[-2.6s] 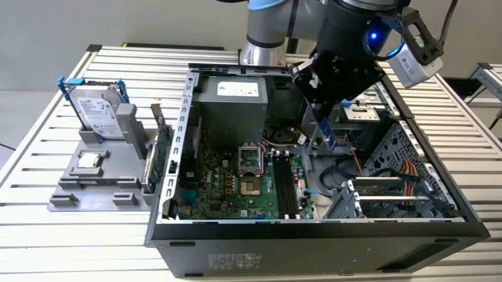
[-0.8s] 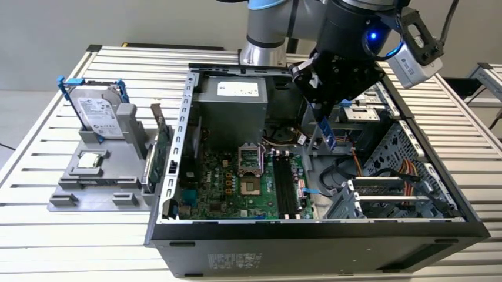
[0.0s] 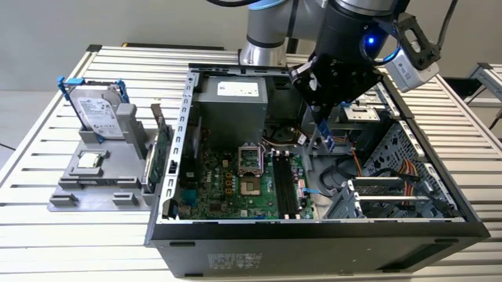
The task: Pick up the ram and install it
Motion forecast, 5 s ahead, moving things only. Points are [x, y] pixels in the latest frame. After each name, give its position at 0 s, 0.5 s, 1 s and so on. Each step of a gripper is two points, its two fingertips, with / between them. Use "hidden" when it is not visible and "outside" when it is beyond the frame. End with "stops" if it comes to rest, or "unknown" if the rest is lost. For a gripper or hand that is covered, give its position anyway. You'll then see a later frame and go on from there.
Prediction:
RAM stick: [318, 124] [317, 127] [315, 131] [313, 135] [311, 139] [309, 143] [307, 147] [305, 150] [305, 152] [304, 155] [302, 158]
gripper: [319, 119]/[319, 119] [318, 123]/[318, 123] [316, 127]/[316, 127] [315, 131]/[315, 131] [313, 134]/[313, 134] [312, 138]/[312, 138] [311, 141]/[311, 141] [310, 145]/[310, 145] [309, 147]/[309, 147] [308, 149]/[308, 149] [307, 152]/[307, 152]

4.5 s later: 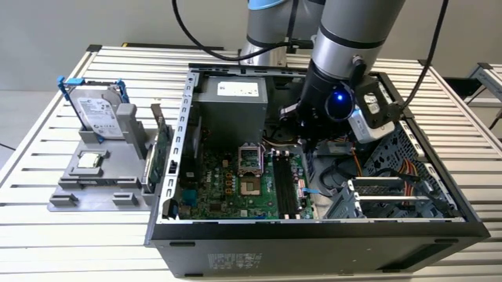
RAM stick: [304, 155] [302, 158] [301, 162] [300, 167] [300, 172] [299, 176] [298, 178] [297, 179] [297, 181] stops
gripper: [308, 149]/[308, 149] [307, 152]/[307, 152] [304, 155]/[304, 155] [303, 159]/[303, 159] [303, 166]/[303, 166] [302, 171]/[302, 171] [301, 172]/[301, 172] [300, 174]/[300, 174] [300, 177]/[300, 177] stops

